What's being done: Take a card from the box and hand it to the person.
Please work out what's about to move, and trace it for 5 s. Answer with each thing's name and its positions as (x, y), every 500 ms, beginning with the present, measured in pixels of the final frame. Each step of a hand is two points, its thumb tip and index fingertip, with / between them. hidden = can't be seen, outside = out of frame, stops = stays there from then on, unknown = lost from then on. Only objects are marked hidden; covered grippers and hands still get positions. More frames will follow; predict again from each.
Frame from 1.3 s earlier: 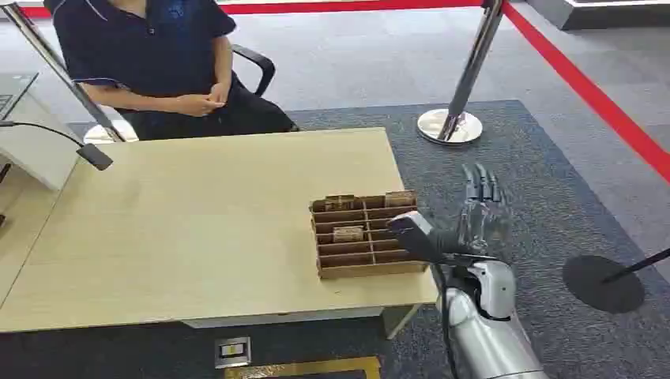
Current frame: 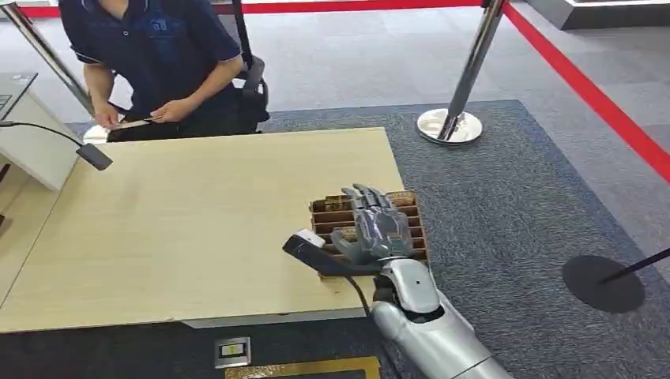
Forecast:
light brown printed card: (348, 235) (348, 235) (348, 235) (348, 235) (348, 235) (349, 237) (349, 236) (346, 234) (343, 226) (338, 214) (331, 200)
dark picture card: (134, 124) (187, 108) (217, 99) (150, 111) (114, 113) (157, 115) (215, 102) (204, 106) (153, 106) (126, 107) (183, 135)
five-fingered robot hand: (335, 232)/(344, 188) (336, 231)/(345, 194) (338, 232)/(347, 200) (344, 238)/(350, 207) (349, 238)/(351, 220) (350, 239)/(352, 223) (351, 238)/(352, 225) (348, 236)/(350, 224) (346, 228)/(348, 217) (341, 217)/(344, 206) (334, 204)/(337, 195)
human hand on the left: (116, 119)/(113, 129) (176, 109)/(179, 117) (211, 103)/(218, 109) (143, 109)/(148, 116) (108, 111)/(107, 121) (146, 114)/(149, 121) (211, 101)/(217, 107) (198, 106)/(204, 113) (147, 105)/(152, 113) (119, 105)/(123, 114) (171, 115)/(175, 123)
human hand on the right: (152, 114)/(154, 120) (195, 101)/(198, 108) (217, 94)/(220, 101) (147, 109)/(150, 115) (113, 110)/(116, 117) (162, 111)/(167, 117) (214, 99)/(217, 106) (202, 101)/(207, 109) (151, 104)/(155, 112) (126, 106)/(130, 114) (188, 130)/(192, 137)

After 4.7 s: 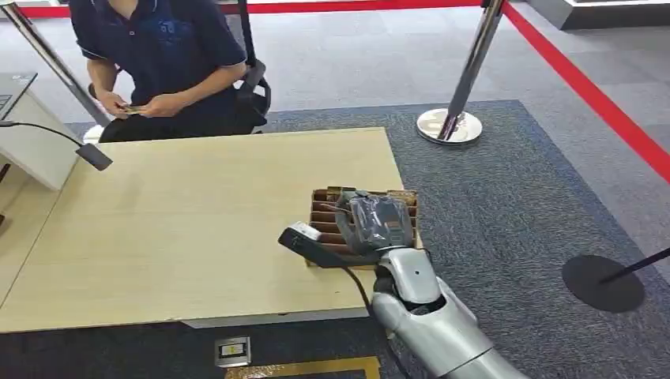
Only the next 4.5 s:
light brown printed card: (335, 207) (329, 196) (323, 191) (314, 178) (302, 177) (296, 168) (239, 163) (239, 164) hidden hidden
dark picture card: (133, 109) (217, 153) (229, 166) (229, 166) (229, 166) (229, 166) (229, 166) (228, 166) (226, 165) (223, 163)
five-fingered robot hand: (338, 211)/(342, 201) (332, 199)/(334, 191) (327, 195)/(329, 186) (316, 190)/(313, 181) (307, 194)/(300, 181) (301, 208)/(299, 172) (301, 221)/(323, 164) (450, 254)/(489, 194) outside outside
human hand on the left: (126, 106)/(129, 115) (201, 121)/(205, 129) (194, 127)/(197, 135) (139, 132)/(137, 139) (147, 131)/(148, 138) (156, 134)/(151, 139) (108, 122)/(110, 130) (105, 106)/(100, 114) (68, 94)/(62, 99) (31, 82)/(23, 85)
human hand on the right: (136, 108)/(140, 114) (222, 144)/(227, 153) (261, 172)/(285, 179) (310, 181)/(308, 196) (301, 176)/(311, 172) (296, 164)/(308, 161) (234, 160)/(242, 165) (216, 160)/(250, 173) (210, 163)/(232, 173) (204, 165)/(215, 173)

